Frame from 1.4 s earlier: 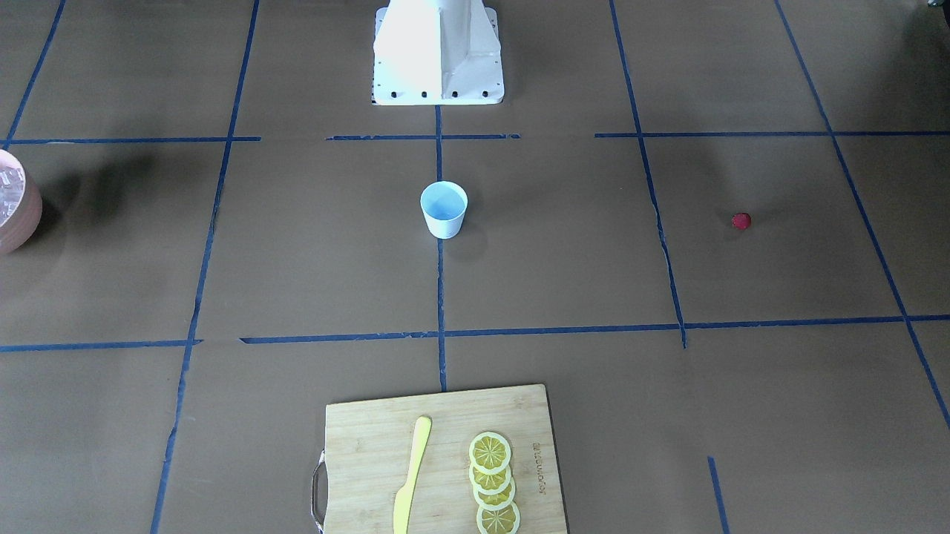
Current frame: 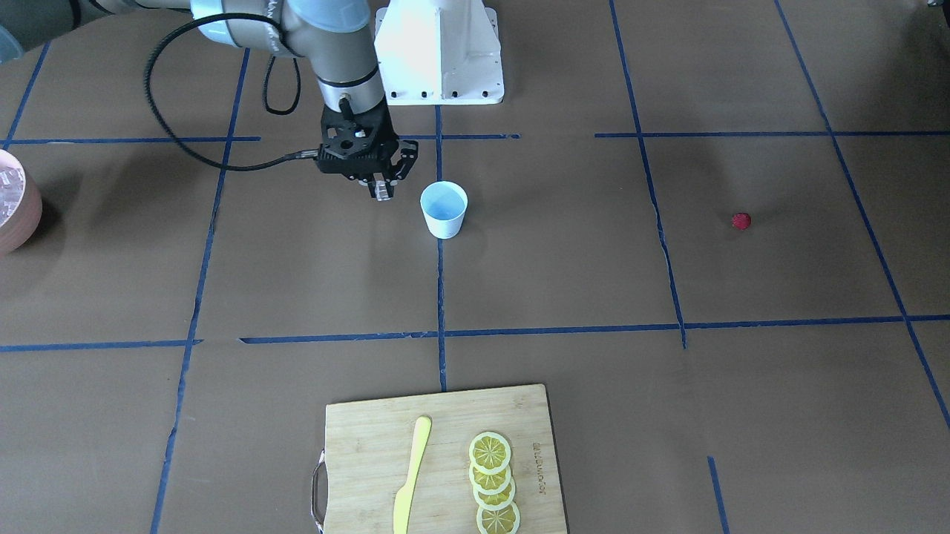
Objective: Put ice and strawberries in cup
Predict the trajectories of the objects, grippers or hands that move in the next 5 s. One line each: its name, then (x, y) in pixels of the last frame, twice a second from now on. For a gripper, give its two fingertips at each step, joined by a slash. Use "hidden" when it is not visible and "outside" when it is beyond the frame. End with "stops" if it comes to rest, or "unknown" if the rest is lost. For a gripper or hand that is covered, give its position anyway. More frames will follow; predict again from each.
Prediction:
clear ice cube: (382, 190) (431, 180) hidden hidden hidden hidden hidden hidden hidden hidden hidden
left gripper: (373, 194)/(390, 193) (422, 186)/(440, 186) (425, 191)/(455, 191) (410, 198)/(453, 197) (355, 205)/(411, 201) (279, 207)/(338, 200) (152, 195)/(192, 185) (25, 183)/(45, 169) outside outside outside

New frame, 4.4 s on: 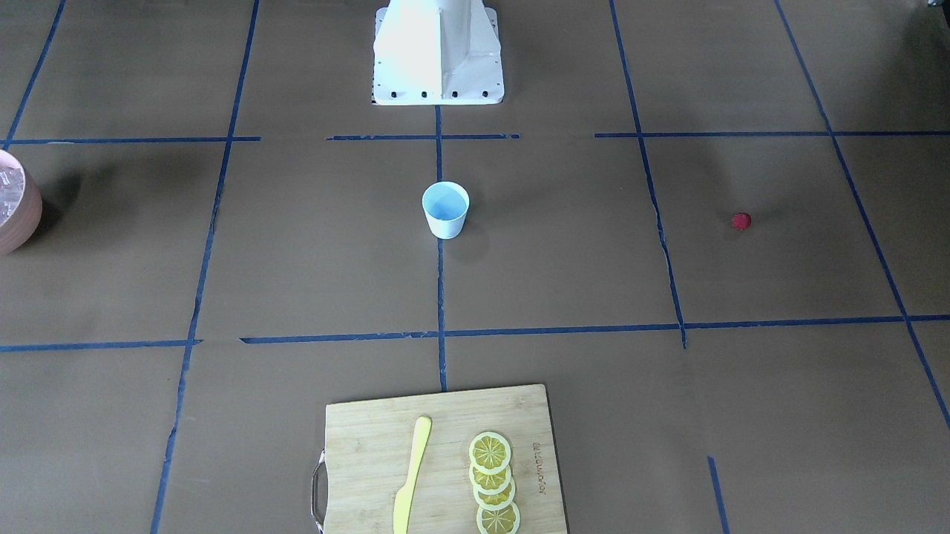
clear ice cube: hidden hidden hidden hidden hidden hidden hidden hidden (24, 203) (178, 197) (338, 190)
left gripper: outside outside outside outside outside outside outside outside (15, 211)/(34, 203) (170, 203)/(189, 198) (329, 195)/(348, 193)

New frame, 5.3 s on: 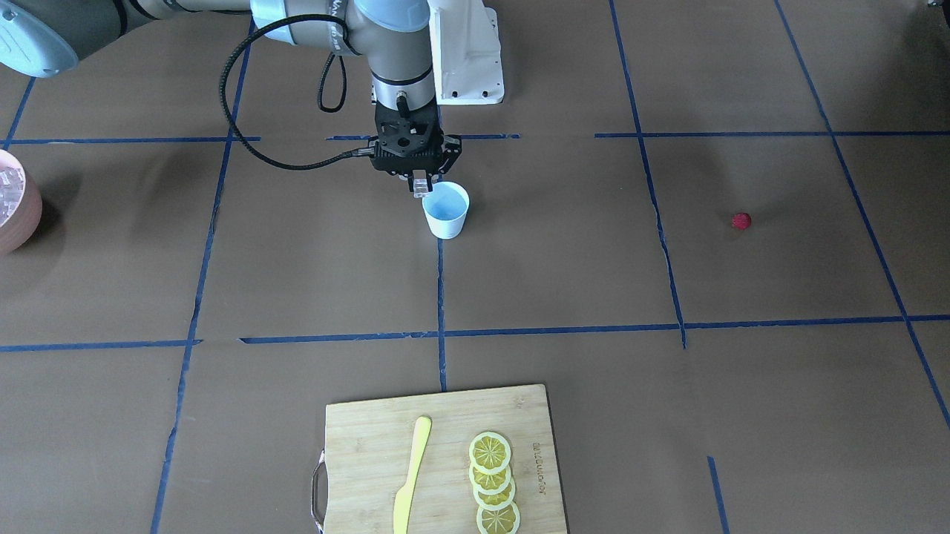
clear ice cube: (420, 187) (433, 186) (442, 189) (444, 202) (447, 212) stops
left gripper: (411, 191)/(430, 190) (424, 190)/(443, 189) (429, 188)/(455, 188) (422, 187)/(465, 187) (399, 189)/(458, 187) (268, 202)/(333, 190) (160, 212)/(232, 193) outside outside outside outside

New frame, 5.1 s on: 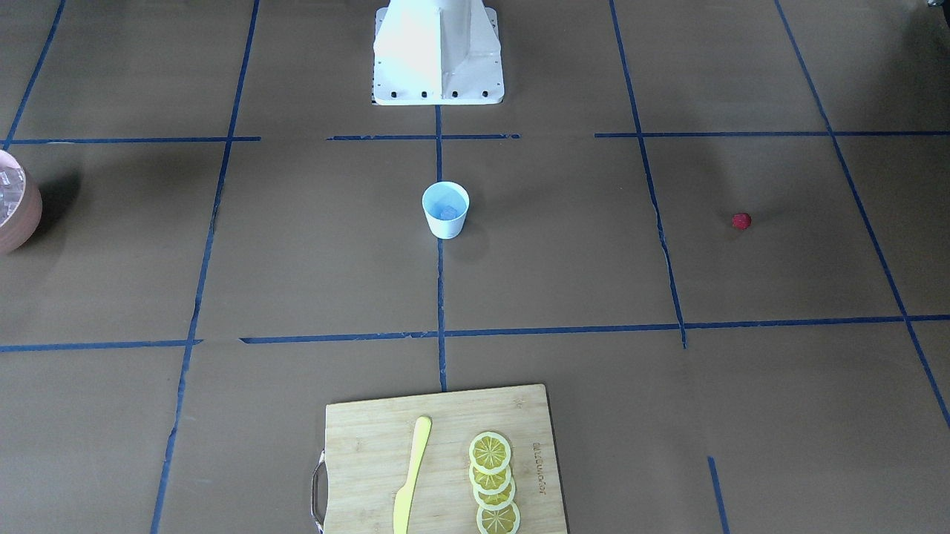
clear ice cube: hidden hidden hidden hidden hidden hidden (336, 211) (429, 187) (448, 186) (449, 197) (447, 211)
left gripper: outside outside outside outside outside outside (327, 217)/(346, 214) (420, 193)/(439, 193) (438, 191)/(461, 191) (431, 191)/(469, 191) (393, 197)/(456, 196)

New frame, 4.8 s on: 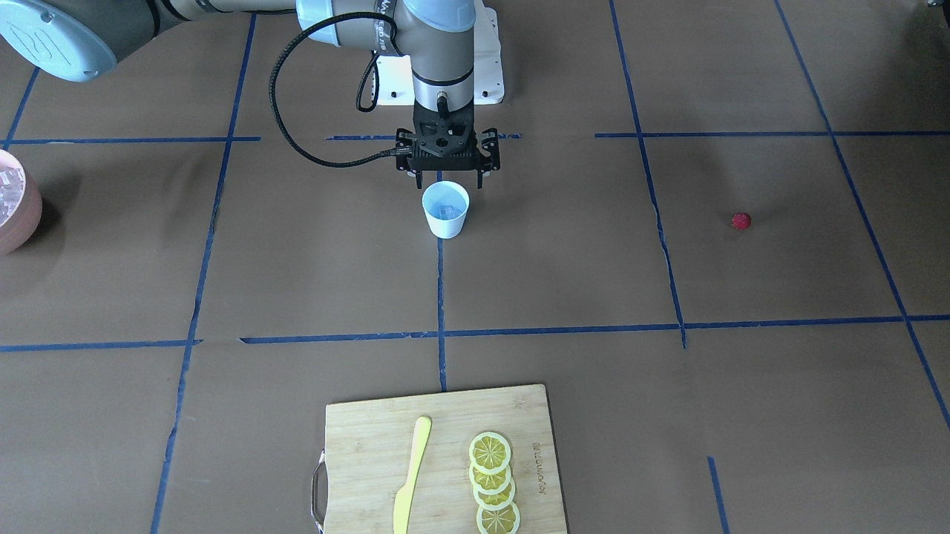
left gripper: (419, 187)/(479, 187) (336, 219)/(403, 215) outside outside outside outside outside outside outside outside outside
right gripper: outside outside outside outside outside outside (891, 181)/(946, 187) (836, 190)/(890, 195) (776, 200)/(829, 204) (724, 211)/(776, 214) (721, 223)/(772, 225)

